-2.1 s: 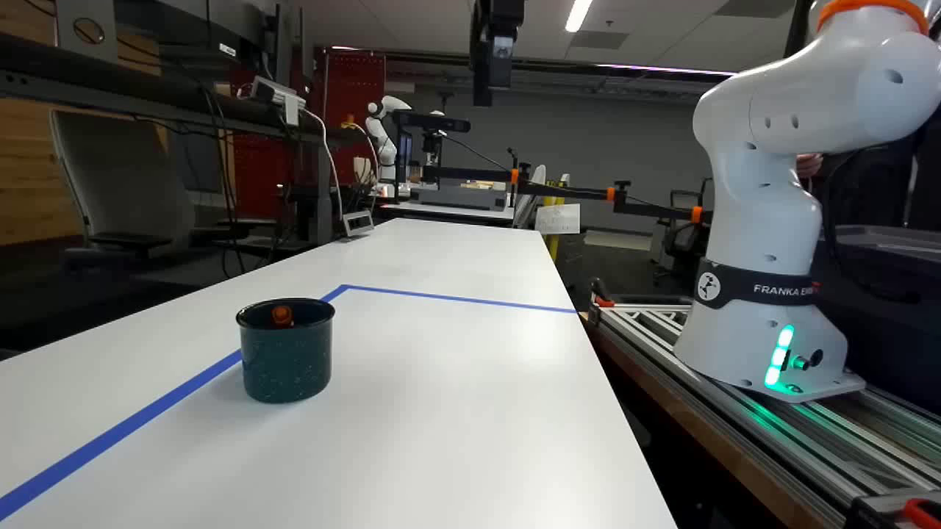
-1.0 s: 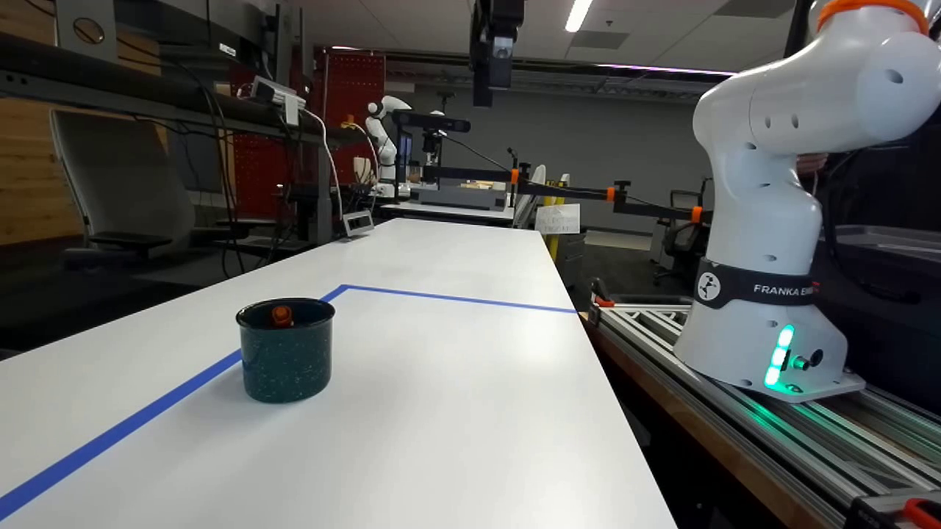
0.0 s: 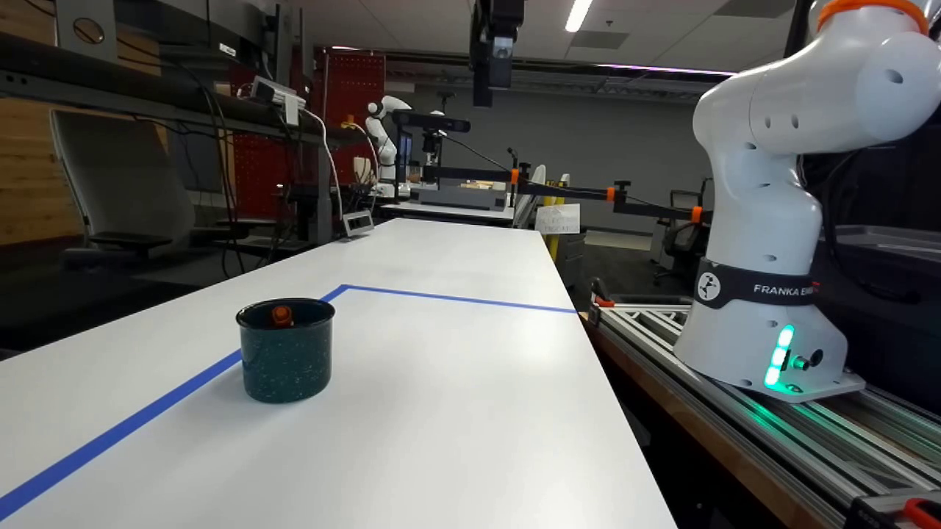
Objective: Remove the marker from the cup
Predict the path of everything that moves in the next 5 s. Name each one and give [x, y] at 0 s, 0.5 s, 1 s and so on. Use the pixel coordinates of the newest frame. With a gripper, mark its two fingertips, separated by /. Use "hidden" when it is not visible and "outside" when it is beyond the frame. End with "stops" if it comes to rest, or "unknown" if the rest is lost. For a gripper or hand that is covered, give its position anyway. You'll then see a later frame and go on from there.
gripper: [482, 108]/[497, 92] [476, 111]/[487, 95] [438, 125]/[425, 101] [397, 128]/[350, 86] [374, 142]/[308, 100] [355, 166]/[280, 117] [348, 198]/[269, 155] [357, 223]/[282, 190] [360, 240]/[286, 211] [349, 247]/[273, 216] [350, 263]/[274, 237]

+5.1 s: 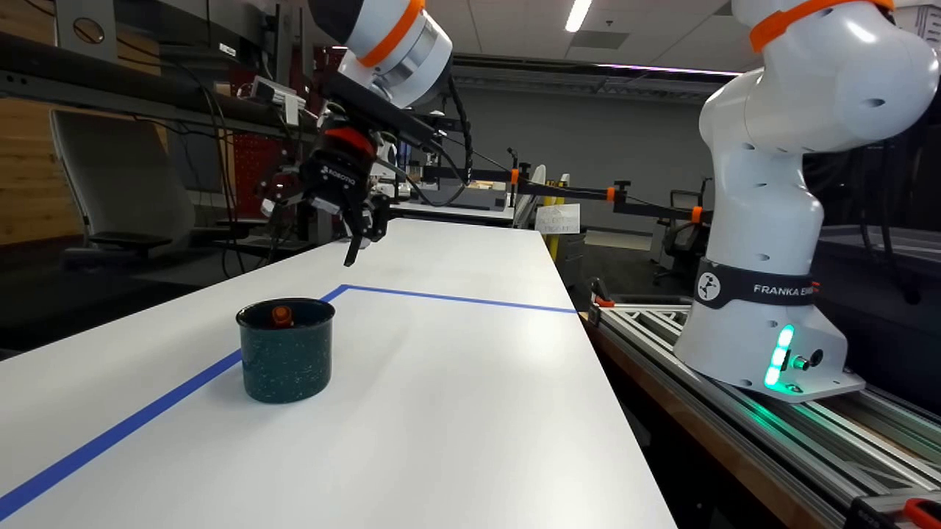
gripper: [349, 265]/[274, 240] [335, 274]/[258, 249] [305, 283]/[254, 266] [302, 293]/[254, 279] [296, 301]/[258, 292] [303, 305]/[261, 296] [308, 301]/[271, 293] [316, 307]/[274, 300] [319, 321]/[280, 316] [310, 320]/[272, 315] [307, 325]/[269, 321]

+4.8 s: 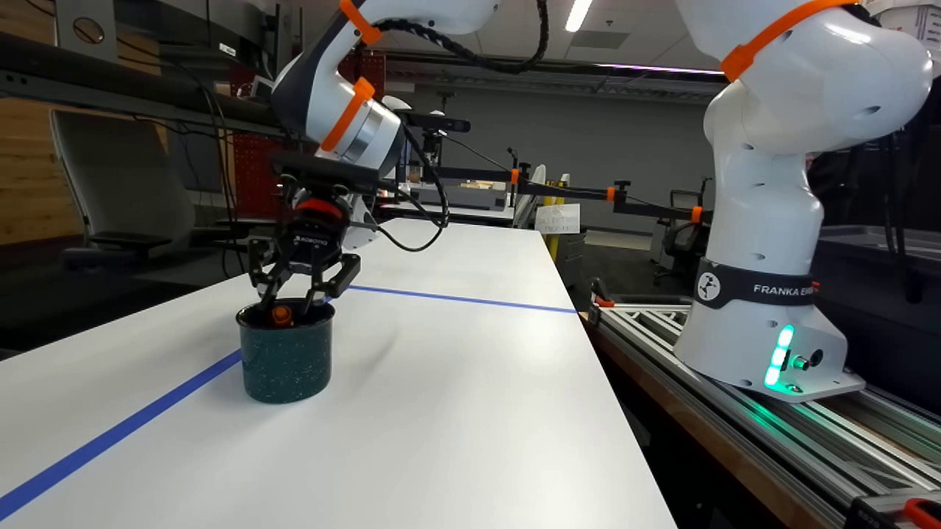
orange marker: [285, 342] [284, 342] [279, 324] [273, 304] [289, 276] [340, 298] [366, 344] [366, 385] [357, 409] [339, 419] [327, 420]
gripper: [307, 322]/[269, 318] [305, 331]/[269, 328] [292, 332]/[275, 331] [284, 306]/[266, 304] [303, 268]/[284, 265] [361, 298]/[341, 296] [384, 342]/[364, 344] [378, 388]/[360, 391] [381, 409]/[357, 414] [399, 390]/[326, 404] [398, 329]/[306, 336]

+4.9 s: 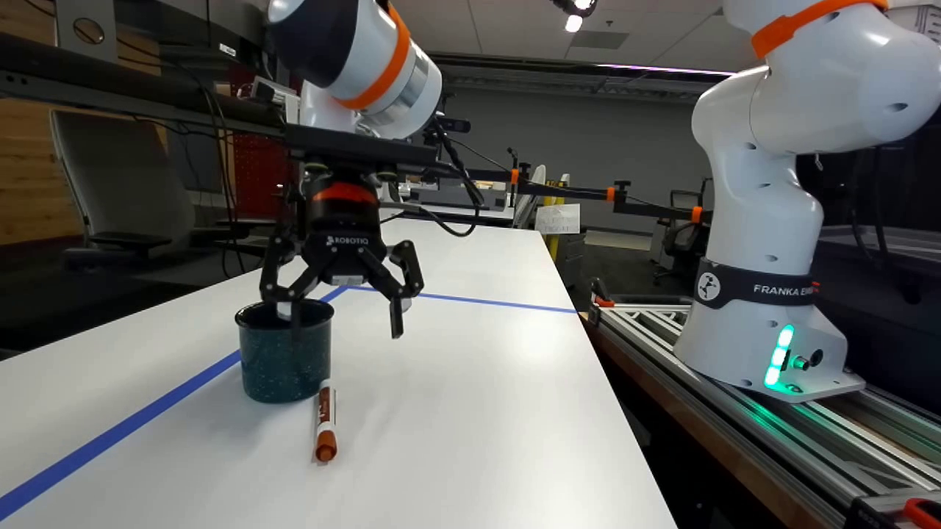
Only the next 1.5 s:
gripper: [398, 339]/[306, 347] [401, 266]/[323, 265] [410, 222]/[355, 228] [395, 208]/[351, 212]

